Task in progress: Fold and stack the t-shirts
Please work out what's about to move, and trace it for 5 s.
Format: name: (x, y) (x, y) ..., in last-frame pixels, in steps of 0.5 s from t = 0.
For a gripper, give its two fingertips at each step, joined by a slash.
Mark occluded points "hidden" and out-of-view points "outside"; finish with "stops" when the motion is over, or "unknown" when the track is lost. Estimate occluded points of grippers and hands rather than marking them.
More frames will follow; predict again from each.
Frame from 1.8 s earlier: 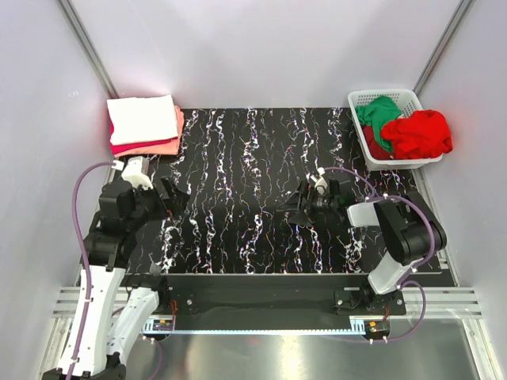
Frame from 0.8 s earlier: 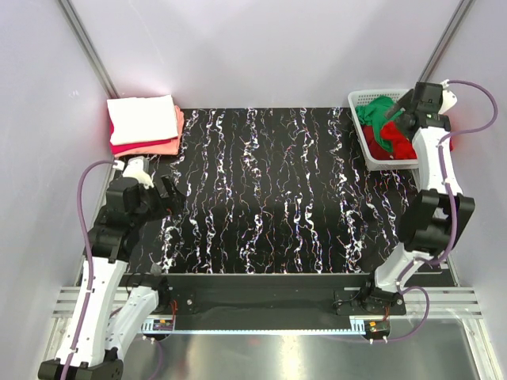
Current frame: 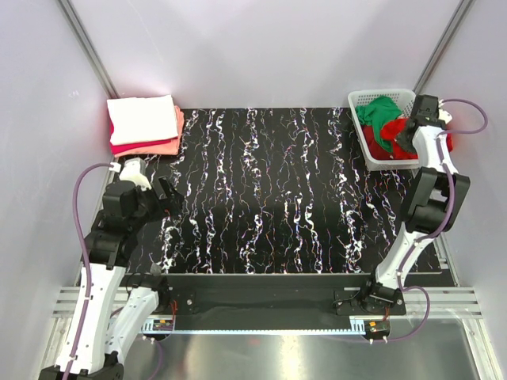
red t-shirt: (417, 137) (316, 117) (238, 183) (221, 205) (220, 206) (220, 206) (221, 205) (240, 205) (265, 206) stops
robot's left gripper: (155, 202)/(182, 196) (151, 202)/(179, 195) (149, 204)/(177, 196) (145, 205)/(173, 196) (142, 208)/(170, 198) (138, 208)/(167, 198) (135, 208)/(164, 198) (144, 210)/(172, 199) (171, 220)/(194, 211) (201, 257)/(213, 253) (193, 265)/(214, 258)
robot's right gripper: (403, 148)/(403, 148) (294, 69)/(294, 69) (312, 122)/(328, 135) (279, 184)/(300, 192) (234, 262)/(257, 262) (219, 271)/(238, 267) (234, 270)/(234, 270) (299, 221)/(299, 221) (348, 221)/(348, 221) (341, 223)/(341, 223) (339, 223)/(339, 223)

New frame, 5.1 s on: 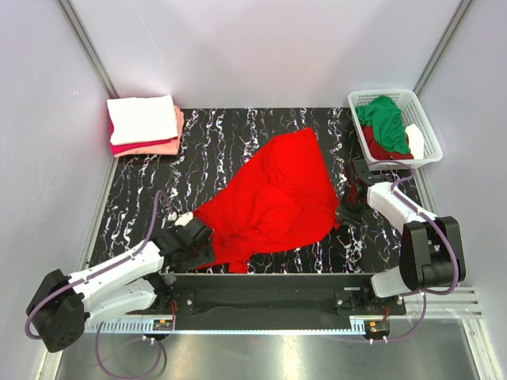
red t-shirt: (268, 206) (272, 196) (274, 196) (274, 196) (274, 196) (274, 194) (254, 193) (259, 211) (258, 229) (260, 213) (261, 204)
robot's left gripper: (192, 266)/(212, 259) (209, 217)/(211, 217) (203, 211)/(230, 207) (192, 240)/(215, 234) (203, 248)/(219, 243) (212, 240)/(212, 240) (187, 190)/(187, 190) (112, 173)/(112, 173) (67, 167)/(67, 167) (181, 79)/(190, 79) (189, 154)/(216, 150)
robot's right gripper: (339, 223)/(339, 223) (339, 223)/(339, 223) (335, 222)/(335, 222) (333, 224)/(333, 224) (332, 224)/(332, 224) (333, 225)/(333, 225) (346, 181)/(346, 181) (395, 177)/(395, 177) (421, 173)/(421, 173) (346, 113)/(351, 116) (331, 136)/(356, 147)

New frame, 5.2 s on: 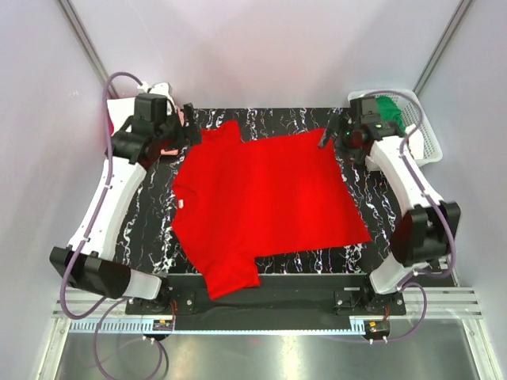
red t-shirt: (261, 203) (261, 203) (261, 203) (261, 202) (261, 202) (261, 202) (260, 197) (259, 189) (258, 181) stops
robot's left gripper: (173, 142)/(202, 136) (198, 157)/(221, 154) (210, 146)/(225, 142) (210, 135)/(222, 128) (189, 104)/(200, 89) (204, 138)/(221, 127) (205, 176)/(222, 168) (211, 149)/(228, 142) (196, 143)/(220, 135) (184, 231)/(207, 220) (185, 272)/(204, 261)
robot's right gripper: (319, 148)/(343, 159) (301, 165)/(322, 174) (275, 212)/(295, 217) (269, 198)/(286, 202) (270, 195)/(286, 200) (273, 191)/(291, 198) (293, 168)/(314, 176) (297, 155)/(317, 164) (299, 148)/(319, 159) (296, 207)/(317, 215) (305, 234)/(325, 243)

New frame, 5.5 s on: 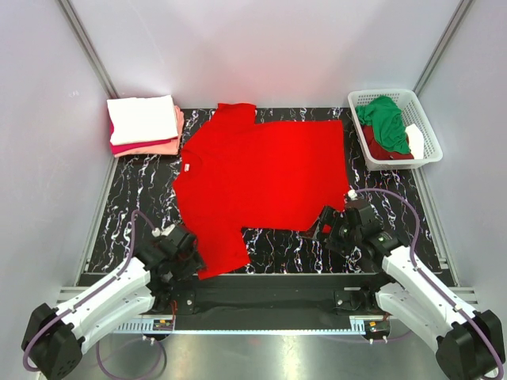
red t-shirt: (258, 181) (258, 183) (258, 182) (258, 182) (259, 183) (262, 184) (265, 173) (265, 166) stops
robot's left gripper: (192, 276)/(205, 267) (201, 270)/(201, 270) (203, 247)/(203, 247) (202, 248)/(202, 248) (198, 244)/(198, 244) (194, 247)/(194, 247) (207, 192)/(207, 192) (206, 158)/(207, 158) (206, 150)/(206, 150) (201, 149)/(201, 149) (197, 146)/(213, 139)
robot's right gripper: (305, 235)/(325, 245) (321, 235)/(343, 250) (349, 225)/(362, 243) (349, 226)/(356, 237) (351, 226)/(351, 226) (352, 232)/(352, 232) (354, 205)/(354, 205) (351, 196)/(351, 196) (350, 191)/(350, 191) (347, 183)/(349, 186) (342, 170)/(359, 187)

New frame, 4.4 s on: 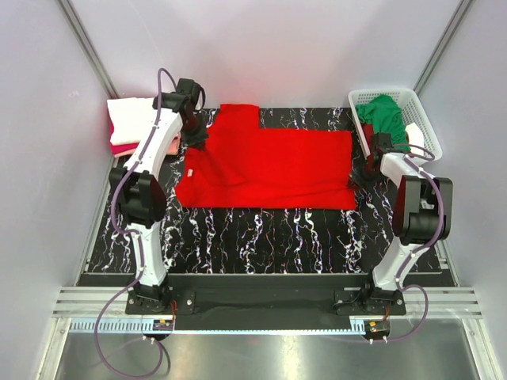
red t-shirt: (265, 164) (265, 164) (265, 164) (265, 164) (265, 164) (265, 165) (266, 181) stops
robot's left gripper: (202, 149)/(202, 149) (201, 151)/(212, 146) (180, 162)/(200, 154) (173, 202)/(191, 193) (180, 203)/(190, 198) (186, 201)/(186, 201) (186, 228)/(187, 227) (181, 223)/(191, 216) (196, 229)/(201, 226) (197, 231)/(200, 228) (196, 233)/(198, 232)
robot's right gripper: (348, 187)/(348, 187) (342, 172)/(357, 189) (327, 185)/(347, 199) (329, 201)/(348, 214) (333, 201)/(350, 214) (343, 206)/(343, 206) (357, 214)/(357, 214) (336, 181)/(358, 193) (240, 197)/(254, 193) (221, 214)/(232, 208) (218, 221)/(227, 215)

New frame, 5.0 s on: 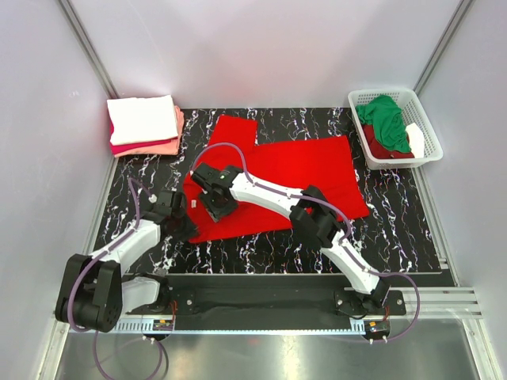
robot's left gripper: (195, 234)/(197, 232) (195, 237)/(197, 235) (194, 237)/(196, 236) (195, 238)/(196, 236) (195, 238)/(196, 237) (189, 227)/(196, 222) (198, 142)/(209, 136) (207, 124)/(216, 117) (214, 125)/(221, 118) (220, 127)/(224, 123) (225, 128)/(225, 128)
robot's right gripper: (218, 221)/(227, 215) (216, 219)/(224, 213) (219, 217)/(221, 215) (222, 212)/(222, 212) (237, 181)/(248, 177) (252, 174)/(272, 172) (278, 216)/(299, 217) (275, 212)/(290, 216) (275, 208)/(287, 213) stops

